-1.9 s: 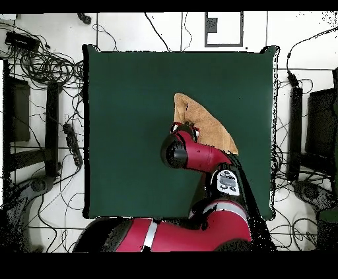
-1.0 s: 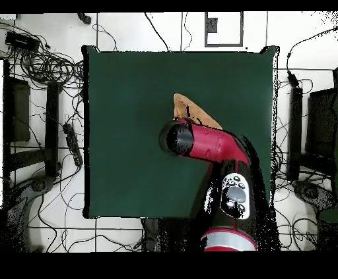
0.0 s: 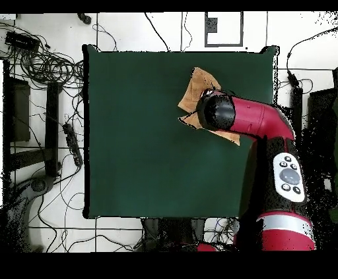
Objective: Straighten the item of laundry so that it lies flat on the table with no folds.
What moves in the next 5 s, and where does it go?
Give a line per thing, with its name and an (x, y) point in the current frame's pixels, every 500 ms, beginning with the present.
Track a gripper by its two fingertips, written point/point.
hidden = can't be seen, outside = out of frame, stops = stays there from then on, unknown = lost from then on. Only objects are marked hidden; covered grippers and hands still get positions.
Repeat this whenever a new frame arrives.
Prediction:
tan towel: (209, 108) (209, 107) (206, 107) (198, 103) (185, 99) (179, 96) (178, 96) (179, 94) (196, 86) (202, 83) (202, 83)
gripper: (221, 96)/(221, 96) (216, 95)/(216, 95) (213, 97)/(213, 97) (208, 92)/(208, 92) (199, 88)/(199, 88) (197, 88)/(197, 88) (194, 89)/(194, 89) (194, 87)/(194, 87) (201, 82)/(206, 83) (197, 80)/(210, 82) (197, 80)/(210, 82)

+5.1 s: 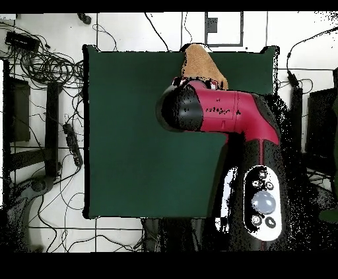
gripper: (197, 80)/(210, 82) (191, 82)/(204, 84) (188, 84)/(201, 85) (187, 87)/(198, 88) (184, 97)/(195, 98) (181, 108)/(191, 109) (176, 116)/(185, 118) (174, 117)/(184, 119) (174, 116)/(184, 118) (177, 116)/(181, 116) (179, 116)/(179, 116)

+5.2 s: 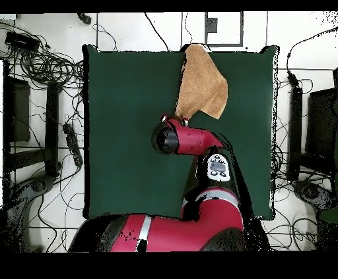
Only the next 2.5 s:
tan towel: (200, 86) (189, 98) (180, 105) (178, 107) (174, 109) (167, 111)
gripper: (178, 117)/(179, 117) (161, 127)/(161, 127) (150, 133)/(151, 133) (152, 136)/(152, 136) (144, 140)/(145, 141) (136, 143)/(136, 143)

